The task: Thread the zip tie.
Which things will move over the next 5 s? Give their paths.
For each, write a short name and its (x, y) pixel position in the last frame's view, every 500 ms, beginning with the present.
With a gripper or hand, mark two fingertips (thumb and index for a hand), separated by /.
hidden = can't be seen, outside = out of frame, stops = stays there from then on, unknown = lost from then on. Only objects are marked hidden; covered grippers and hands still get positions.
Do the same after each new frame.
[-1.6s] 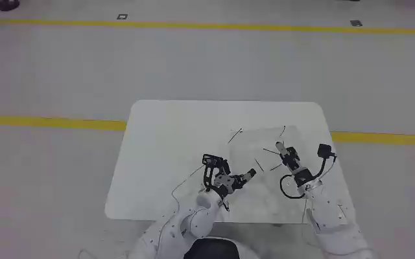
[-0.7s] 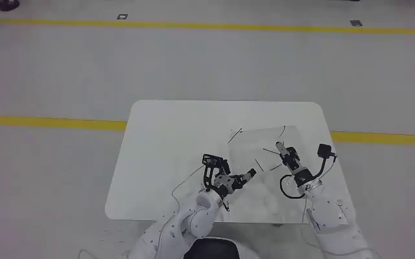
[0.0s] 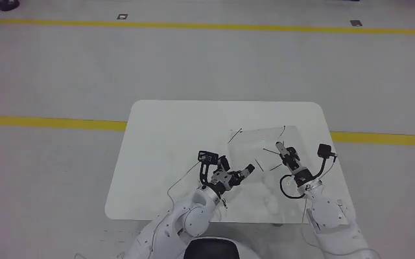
left gripper: (253, 166)/(223, 157) (247, 154)/(218, 149) (240, 142)/(212, 141) (235, 135)/(208, 136) (234, 134)/(208, 137) (235, 135)/(209, 138) (235, 140)/(210, 143) (242, 143)/(217, 143) (242, 138)/(218, 139) stops

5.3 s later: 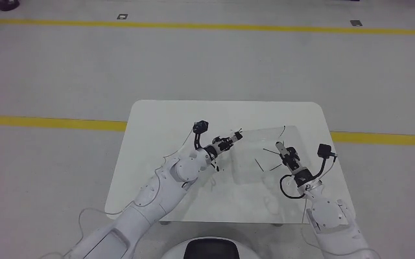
black zip tie: (235, 135) (235, 135) (235, 135) (235, 135) (235, 135) (236, 136) (241, 139) (246, 142) (250, 147) stops
left gripper: (241, 134)/(219, 139) (237, 135)/(220, 138) (234, 135)/(220, 137) (234, 137)/(223, 139) (234, 139)/(224, 140) (231, 141)/(228, 142) (235, 144)/(233, 144) (239, 148)/(237, 148) (241, 153)/(239, 154) stops
right gripper: (278, 142)/(289, 149) (278, 142)/(289, 149) (278, 142)/(289, 149) (278, 142)/(289, 149) (278, 142)/(289, 149) (278, 142)/(289, 149) (278, 142)/(289, 149) (278, 142)/(289, 149) (278, 142)/(289, 149) (289, 138)/(298, 146) (306, 119)/(313, 133)

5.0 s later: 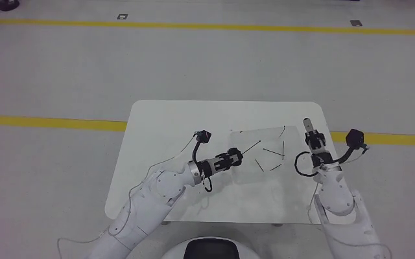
right gripper: (306, 119)/(313, 133) (306, 116)/(311, 130) (303, 113)/(308, 128) (292, 109)/(299, 124) (283, 112)/(291, 126) (281, 112)/(289, 126) (280, 112)/(287, 124) (283, 115)/(288, 124) stops
passerby's left hand: outside outside outside outside (405, 32)/(410, 36) (355, 42)/(357, 46) (251, 58)/(252, 62) (150, 67)/(154, 71) outside outside outside

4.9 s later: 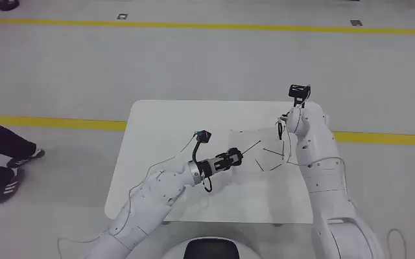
clear plastic box: (267, 154) (267, 154) (267, 154) (267, 154) (267, 154) (267, 154) (267, 154) (267, 154) (282, 157) (295, 159) (297, 159)
black zip tie: (259, 165) (259, 165) (259, 165) (259, 165) (259, 165) (259, 165) (259, 165) (259, 165) (271, 179) (283, 189) (287, 189)
black zip tie: (276, 167) (276, 167) (276, 167) (276, 167) (276, 167) (276, 167) (276, 167) (276, 167) (287, 171) hidden (296, 172)
black zip tie: (274, 152) (274, 152) (274, 152) (274, 152) (274, 152) (274, 152) (274, 152) (274, 152) hidden (289, 143) (289, 143)
right gripper: (282, 117)/(291, 125) (280, 118)/(289, 126) (279, 119)/(287, 128) (281, 121)/(288, 128) stops

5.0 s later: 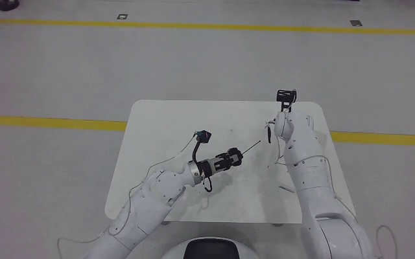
black zip tie: (250, 148) (250, 148) (250, 148) (250, 148) (250, 148) (249, 147) (246, 142) stops
black zip tie: hidden (280, 127) (289, 126) (288, 131) (288, 135) (290, 135) (288, 131) (281, 128) (273, 128) stops
right gripper: (282, 123)/(283, 124) (287, 121)/(288, 122) (295, 121)/(296, 123) (296, 125)/(297, 127) (298, 129)/(299, 131) (301, 129)/(302, 131) (300, 126)/(300, 128) (292, 124)/(292, 126) (282, 123)/(282, 125) stops

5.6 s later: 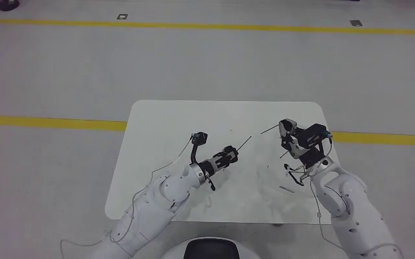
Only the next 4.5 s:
black zip tie: (271, 129) (264, 126) (258, 132) (258, 132) (258, 133) (258, 133) (259, 132) (258, 131) (256, 130) (255, 129)
right gripper: (279, 124)/(280, 126) (271, 122)/(272, 124) (265, 128)/(264, 129) (265, 127)/(264, 129) (265, 127)/(264, 129) (265, 127)/(265, 129) (266, 128)/(266, 129) (265, 126)/(264, 128) (263, 124)/(262, 126) (261, 124)/(261, 126)

